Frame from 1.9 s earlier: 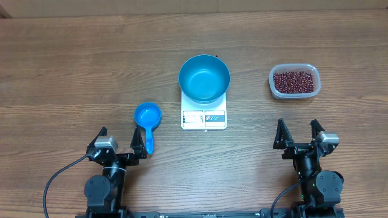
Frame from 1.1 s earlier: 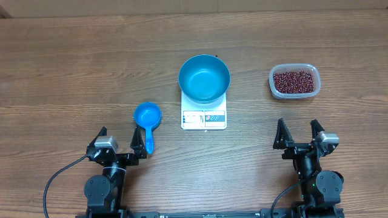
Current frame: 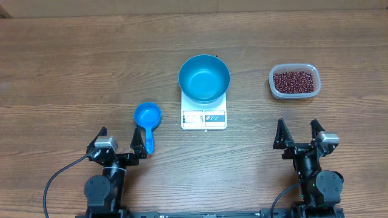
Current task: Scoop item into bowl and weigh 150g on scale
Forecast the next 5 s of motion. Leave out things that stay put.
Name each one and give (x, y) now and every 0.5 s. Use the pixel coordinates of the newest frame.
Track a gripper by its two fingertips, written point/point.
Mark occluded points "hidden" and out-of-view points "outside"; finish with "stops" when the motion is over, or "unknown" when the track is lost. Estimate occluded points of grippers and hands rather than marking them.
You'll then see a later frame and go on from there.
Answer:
blue plastic scoop: (148, 121) (148, 121) (148, 121) (148, 121) (148, 121) (148, 121) (148, 121) (148, 121) (148, 121) (149, 120) (155, 115)
robot's left gripper: (107, 128)/(138, 127) (107, 128)/(137, 127) (106, 128)/(137, 126) (109, 127)/(140, 127) (110, 119)/(142, 120) (133, 111)/(160, 113) (132, 109)/(151, 106) (127, 96)/(141, 96) (130, 104)/(144, 106) (140, 108)/(147, 110) (144, 111)/(144, 111)

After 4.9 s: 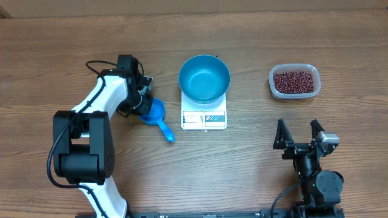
blue plastic scoop: (155, 116) (153, 109) (152, 97) (155, 95) (161, 93) (168, 90) (171, 85) (172, 79) (184, 79) (185, 75) (189, 78)
robot's left gripper: (144, 111)/(145, 111) (139, 104)/(139, 104) (134, 98)/(134, 98) (139, 98)/(140, 98) (148, 94)/(148, 94) (156, 90)/(156, 90) (157, 85)/(157, 85) (158, 80)/(158, 80) (170, 81)/(171, 81) (171, 79)/(171, 79) (179, 83)/(179, 83)
robot's right gripper: (281, 120)/(311, 121) (281, 120)/(311, 121) (281, 120)/(311, 121) (281, 120)/(312, 121) (279, 120)/(305, 121) (265, 126)/(289, 119) (256, 101)/(276, 92) (245, 72)/(261, 70) (244, 69)/(257, 69) (221, 79)/(233, 79) (202, 83)/(212, 82)

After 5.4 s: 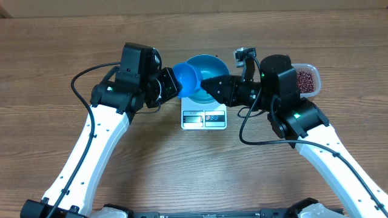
blue plastic scoop: (192, 81) (191, 82) (191, 82) (191, 83) (191, 84) (192, 84) (192, 84) (192, 84) (195, 82) (220, 71) (255, 60)
robot's left gripper: (180, 86)/(180, 86) (179, 87)/(179, 87) (179, 87)/(179, 87) (179, 89)/(179, 89) (179, 89)/(179, 89) (180, 89)/(180, 89) (180, 90)/(180, 90) (180, 89)/(180, 89) (174, 93)/(187, 86) (174, 86)/(186, 81) (175, 77)/(189, 75)
robot's right gripper: (204, 84)/(210, 84) (203, 85)/(208, 85) (203, 86)/(207, 85) (202, 86)/(207, 86) (202, 87)/(206, 87) (202, 89)/(206, 89) (202, 89)/(206, 89) (203, 88)/(203, 88) (204, 87)/(204, 87) (230, 75)/(230, 75) (265, 66)/(265, 66)

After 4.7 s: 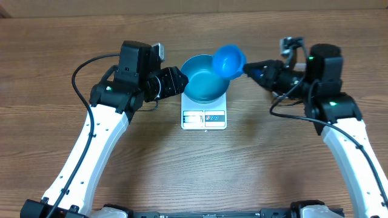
blue plastic scoop: (236, 64) (273, 62) (311, 68) (320, 75) (320, 75) (320, 76) (320, 77) stops
robot's left gripper: (174, 84)/(187, 80) (174, 66)/(189, 65) (170, 70)/(186, 70) (185, 86)/(202, 87) (219, 113)/(232, 116) (220, 119)/(226, 121) (216, 120)/(216, 120) (211, 122)/(212, 122) (209, 117)/(209, 117) (209, 119)/(209, 119) (205, 114)/(205, 114)
robot's right gripper: (245, 68)/(245, 68) (283, 66)/(283, 66) (322, 77)/(322, 77) (324, 79)/(324, 79) (325, 80)/(325, 80) (325, 80)/(325, 80) stops

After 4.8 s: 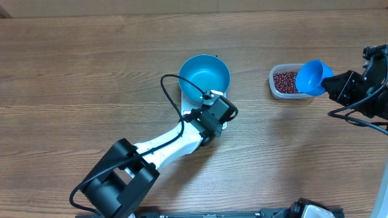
robot's left gripper: (206, 116)/(206, 116) (206, 114)/(206, 114) (207, 114)/(208, 114) (208, 115)/(208, 115) (208, 116)/(208, 116) (208, 117)/(208, 117) (209, 116)/(209, 116) (209, 118)/(209, 118) (220, 105)/(220, 106) (202, 119)/(202, 119) (185, 118)/(185, 118)

